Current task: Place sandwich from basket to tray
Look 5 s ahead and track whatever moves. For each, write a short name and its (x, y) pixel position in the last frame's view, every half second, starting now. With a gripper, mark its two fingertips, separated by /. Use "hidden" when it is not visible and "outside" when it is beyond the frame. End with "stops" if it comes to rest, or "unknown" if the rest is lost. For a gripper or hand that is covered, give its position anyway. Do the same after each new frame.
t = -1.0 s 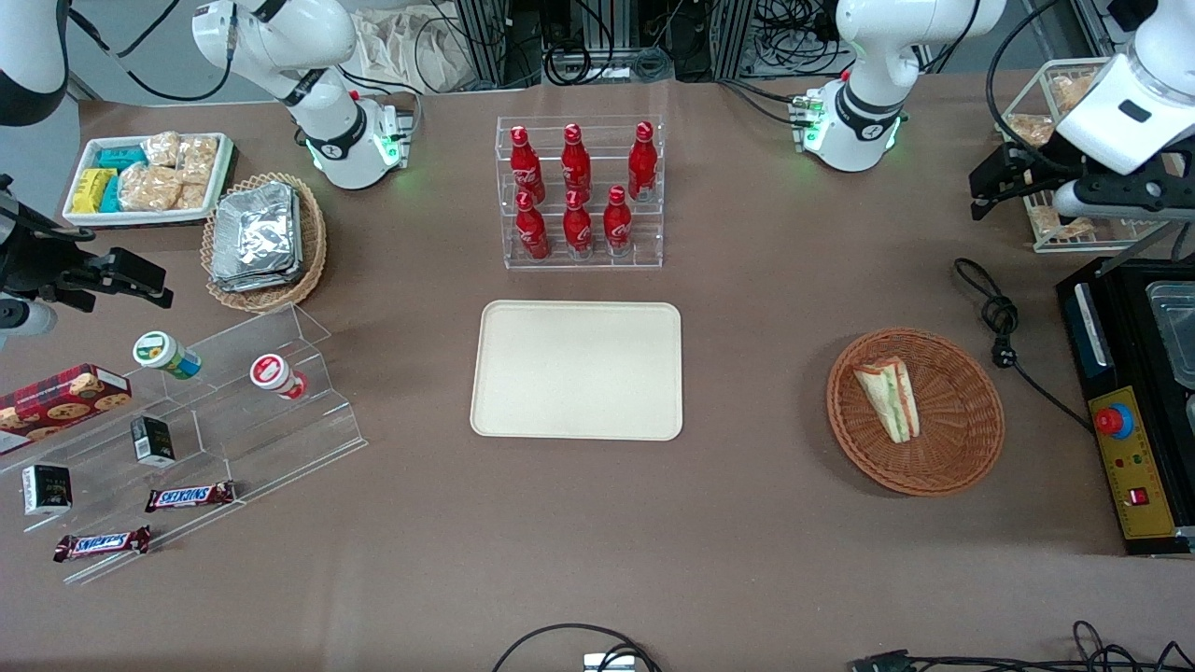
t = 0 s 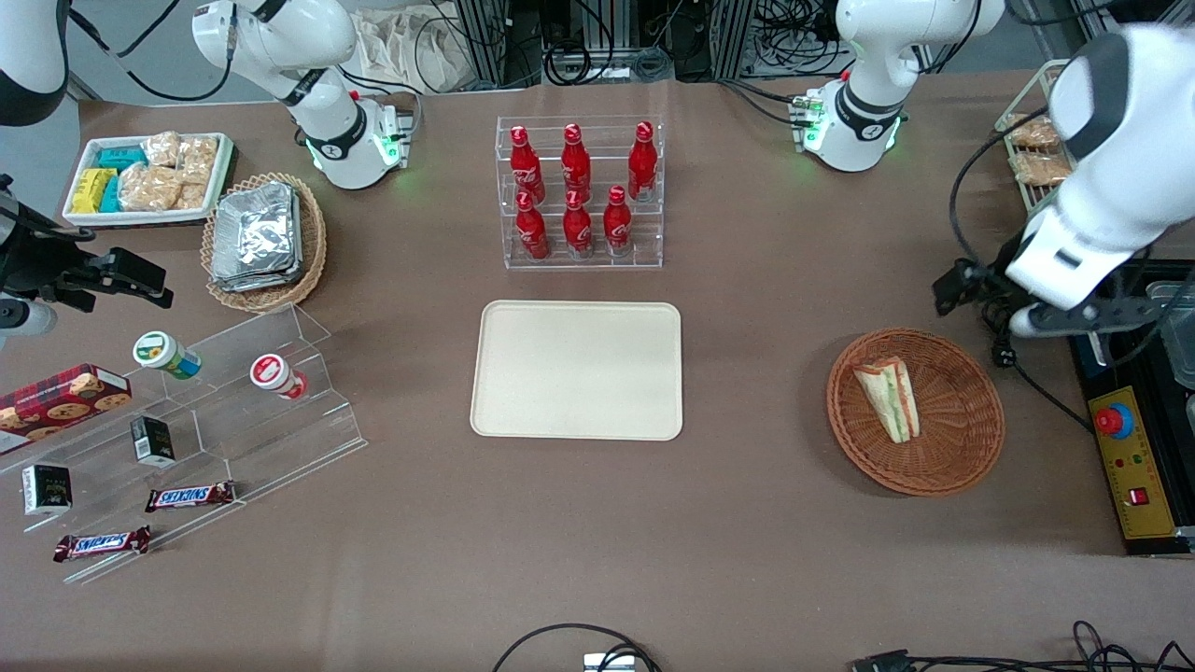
wrapped triangular sandwich: (891, 398) (891, 398) (891, 398) (891, 398) (890, 399) (929, 368) (820, 350) (704, 381) (649, 395) (637, 390) (637, 390)
gripper: (944, 307)/(1011, 302) (886, 359)/(939, 352) (867, 380)/(916, 372) (867, 383)/(901, 376) (880, 381)/(896, 377) (922, 351)/(934, 346) (814, 321)/(827, 318) (683, 355)/(695, 354) (639, 370)/(649, 370) (630, 368)/(643, 370) (615, 368)/(661, 371)

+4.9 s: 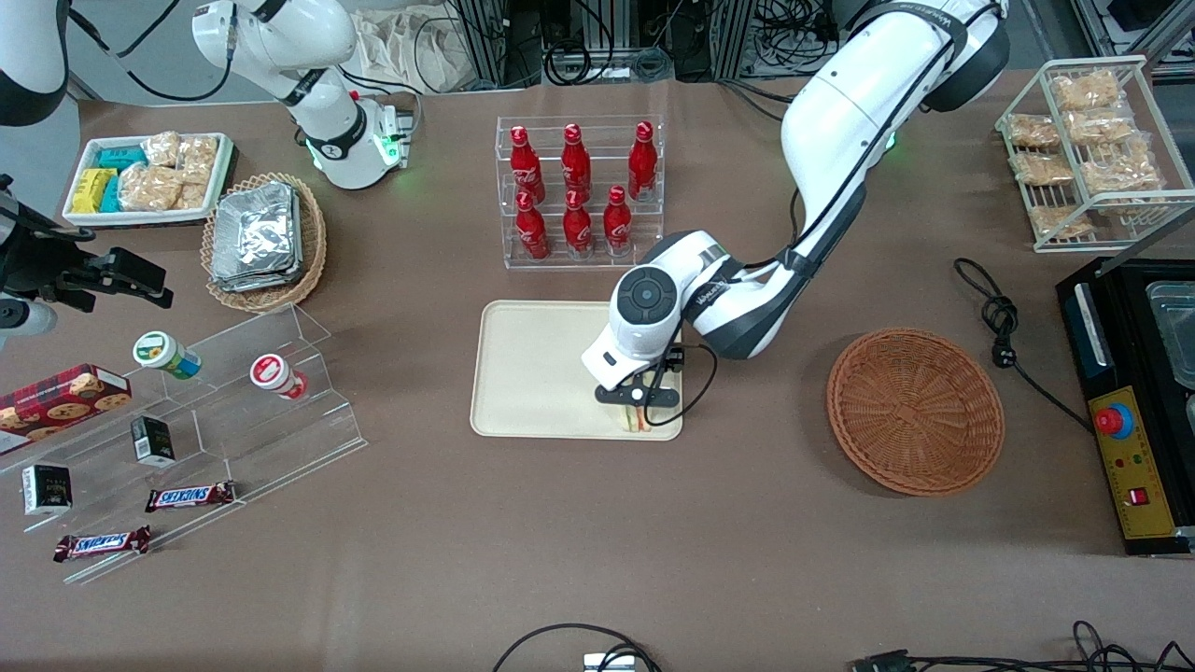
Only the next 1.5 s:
gripper: (617, 369)/(659, 371) (613, 372)/(667, 374) (734, 380)/(800, 371) (918, 319)/(993, 313)

